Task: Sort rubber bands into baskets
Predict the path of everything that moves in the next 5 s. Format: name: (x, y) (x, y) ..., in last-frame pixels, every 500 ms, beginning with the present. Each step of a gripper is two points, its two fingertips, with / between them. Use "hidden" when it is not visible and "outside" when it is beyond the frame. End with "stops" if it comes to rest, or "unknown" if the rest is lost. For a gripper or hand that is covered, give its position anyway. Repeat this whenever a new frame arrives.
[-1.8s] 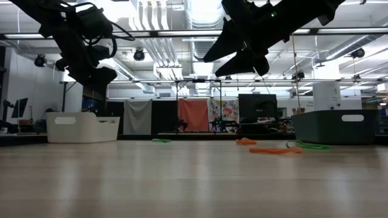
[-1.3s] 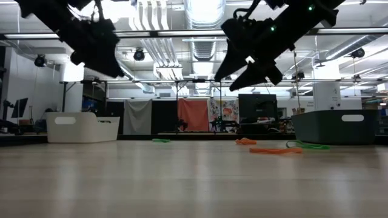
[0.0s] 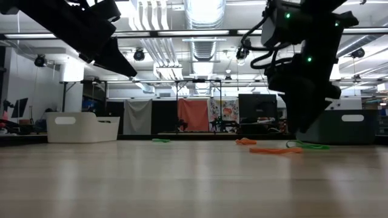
green rubber band: (308, 145) (308, 145) (276, 110) (245, 74) (272, 81) (315, 97) hidden hidden hidden hidden hidden
robot's left gripper: (131, 75)/(135, 75) (133, 71)/(137, 71) (134, 70)/(137, 70) (134, 70)/(137, 71) (134, 70)/(137, 71) (134, 70)/(137, 71) (133, 71)/(137, 71) (133, 71)/(137, 71) (137, 68)/(141, 67) (142, 65)/(142, 61) (150, 64)/(152, 60)
robot's right gripper: (292, 132)/(301, 130) (296, 152)/(303, 147) (293, 138)/(293, 138) (237, 74)/(237, 74) (275, 80)/(275, 80) (310, 98)/(310, 97) (308, 102)/(313, 97) (260, 102)/(264, 102) (277, 108)/(273, 108) (296, 148)/(291, 144) (296, 165)/(293, 161)

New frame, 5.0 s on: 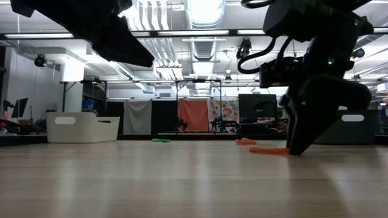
orange rubber band: (275, 151) (253, 131) (202, 77) (187, 45) (180, 14) (180, 14) (181, 18) (157, 29) (90, 32) hidden hidden
robot's left gripper: (150, 64)/(152, 60) (171, 70)/(169, 68) (180, 54)/(178, 51) (166, 43)/(164, 34) (167, 28)/(162, 15) (190, 20)/(188, 8) (185, 10)/(185, 9) (179, 17)/(179, 17) (81, 16)/(81, 16) outside outside
robot's right gripper: (296, 165)/(293, 161) (264, 136)/(264, 136) (204, 78)/(204, 78) (189, 48)/(189, 48) (181, 19)/(181, 19) (181, 19)/(181, 19) (182, 24)/(182, 24) (186, 33)/(188, 38) (193, 54)/(195, 57) (192, 62)/(195, 63) (192, 61)/(195, 64)

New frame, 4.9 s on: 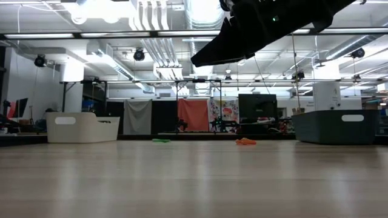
green rubber band: hidden hidden hidden hidden hidden hidden hidden hidden (250, 117) (299, 92) (320, 103)
robot's left gripper: outside outside outside (61, 1)/(53, 0) (105, 25)/(105, 25) (122, 4)/(122, 4) (125, 11)/(125, 11) (128, 15)/(128, 15) stops
robot's right gripper: (192, 62)/(195, 63) (192, 61)/(195, 64) (191, 63)/(196, 66) (219, 98)/(231, 99) (231, 100)/(241, 99) (242, 122)/(251, 122) (243, 138)/(252, 137) (246, 142)/(249, 142) (250, 125)/(250, 125) (302, 89)/(302, 89) (325, 98)/(325, 98)

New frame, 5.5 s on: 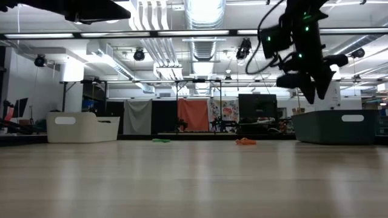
robot's left gripper: (130, 15)/(130, 15) (150, 9)/(150, 9) (211, 67)/(211, 67) (201, 93)/(201, 93) (177, 107)/(177, 107) (161, 114)/(161, 114) (128, 88)/(128, 88) (134, 76)/(134, 76) (150, 83)/(150, 83) (157, 117)/(157, 117) (158, 127)/(158, 128)
robot's right gripper: (314, 102)/(322, 98) (260, 72)/(265, 73) (276, 68)/(275, 68) (266, 65)/(267, 66) (258, 56)/(260, 58) (257, 55)/(259, 56) (259, 58)/(260, 58) stops

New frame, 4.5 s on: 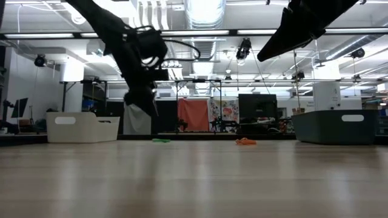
robot's left gripper: (157, 117)/(157, 117) (158, 127)/(158, 128) (158, 137)/(157, 142) (157, 141)/(157, 142) (166, 127)/(166, 127) (158, 129)/(158, 131) (159, 129)/(158, 132) (159, 130)/(158, 133) (157, 140)/(156, 143) stops
robot's right gripper: (259, 58)/(259, 58) (260, 59)/(260, 60) (261, 60)/(261, 61) (261, 60)/(261, 61) (261, 60)/(261, 61) (262, 61)/(262, 62) (262, 62)/(262, 62) (264, 65)/(264, 65) stops

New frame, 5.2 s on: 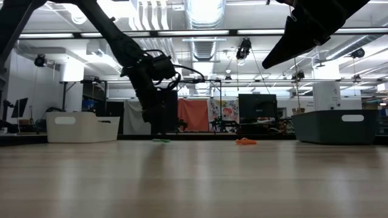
robot's left gripper: (165, 134)/(165, 134) (159, 135)/(158, 136) (158, 136)/(156, 139) (157, 137)/(155, 140) (157, 139)/(155, 142) (157, 140)/(155, 142) (154, 143)/(154, 143) (155, 138)/(155, 138) (159, 140)/(156, 142) (155, 149)/(155, 149) (163, 137)/(163, 137)

